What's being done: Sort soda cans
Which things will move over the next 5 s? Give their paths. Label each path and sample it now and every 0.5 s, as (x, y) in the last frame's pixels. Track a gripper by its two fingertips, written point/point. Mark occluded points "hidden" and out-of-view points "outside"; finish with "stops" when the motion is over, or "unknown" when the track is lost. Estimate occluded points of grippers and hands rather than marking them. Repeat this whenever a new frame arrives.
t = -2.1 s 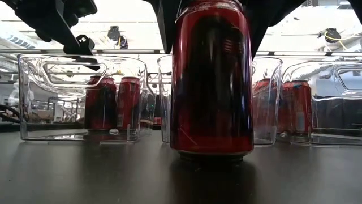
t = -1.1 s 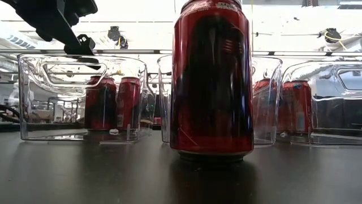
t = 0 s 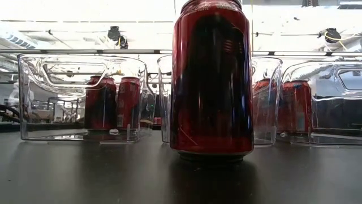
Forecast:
red and black Coca-Cola can: (212, 80) (212, 80) (212, 80) (212, 80) (212, 80) (212, 80) (211, 80) (211, 80) (209, 80) (206, 61) (196, 30)
left gripper: outside outside outside outside (240, 17)/(204, 31) (239, 23)/(204, 34) (234, 38)/(202, 46) (227, 56)/(199, 59) (223, 56)/(198, 60) (214, 35)/(196, 39) outside

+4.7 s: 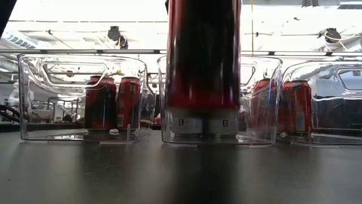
red and black Coca-Cola can: (204, 48) (191, 17) (160, 23) (125, 38) (90, 53) (87, 83) (86, 98) (86, 100) stops
left gripper: (210, 20)/(195, 25) outside outside outside (76, 53)/(95, 56) (82, 79)/(99, 81) (81, 92)/(97, 94) (79, 90)/(99, 94) (79, 67)/(100, 74) (107, 20)/(120, 31) (112, 7)/(136, 9)

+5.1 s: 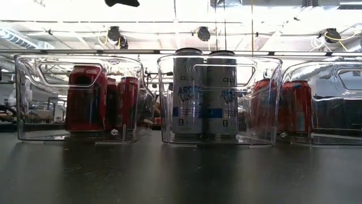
red Coca-Cola can with barcode: hidden hidden hidden hidden hidden hidden (294, 57) (240, 76) (224, 80) (220, 80) (219, 80)
left gripper: (111, 6)/(139, 6) (107, 7)/(138, 6) (107, 7)/(138, 7) (107, 7)/(139, 7) (108, 8)/(136, 10) (110, 9)/(129, 16) (111, 11)/(122, 21) (104, 12)/(117, 25) (103, 12)/(115, 25) (104, 12)/(117, 25) (121, 3)/(133, 14)
right gripper: outside outside outside outside outside outside (268, 36)/(326, 41) (206, 58)/(276, 65) (183, 52)/(264, 70) (188, 21)/(260, 40) outside

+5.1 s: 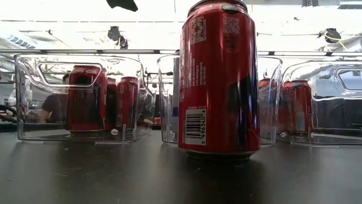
red Coca-Cola can with barcode: (219, 80) (219, 80) (219, 80) (219, 80) (219, 80) (218, 80) (208, 37) (188, 15) (153, 25) (130, 47) (124, 85)
left gripper: (126, 1)/(137, 11) (165, 1)/(164, 14) (205, 0)/(192, 16) (227, 7)/(204, 34) (226, 43)/(203, 58) (223, 45)/(204, 57) outside outside outside (123, 35)/(136, 38) (118, 70)/(130, 73)

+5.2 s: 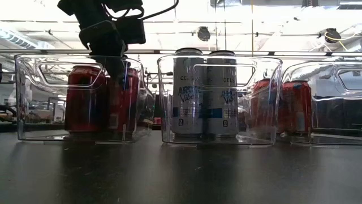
left gripper: (116, 84)/(128, 87) (117, 60)/(133, 66) (118, 37)/(137, 46) outside outside outside outside outside outside outside outside

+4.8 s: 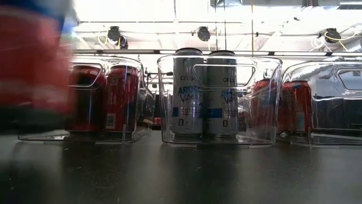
red strawberry Fanta can: (32, 57) (200, 25) (240, 40) (272, 53) (273, 54) (273, 56) (274, 59) (277, 68) (280, 76) (277, 78) (272, 79)
left gripper: outside (198, 0)/(175, 16) (251, 15)/(215, 36) (294, 28)/(246, 52) (295, 30)/(247, 53) (297, 33)/(248, 55) (298, 35)/(248, 57) (302, 36)/(247, 63) (306, 36)/(245, 70) outside outside

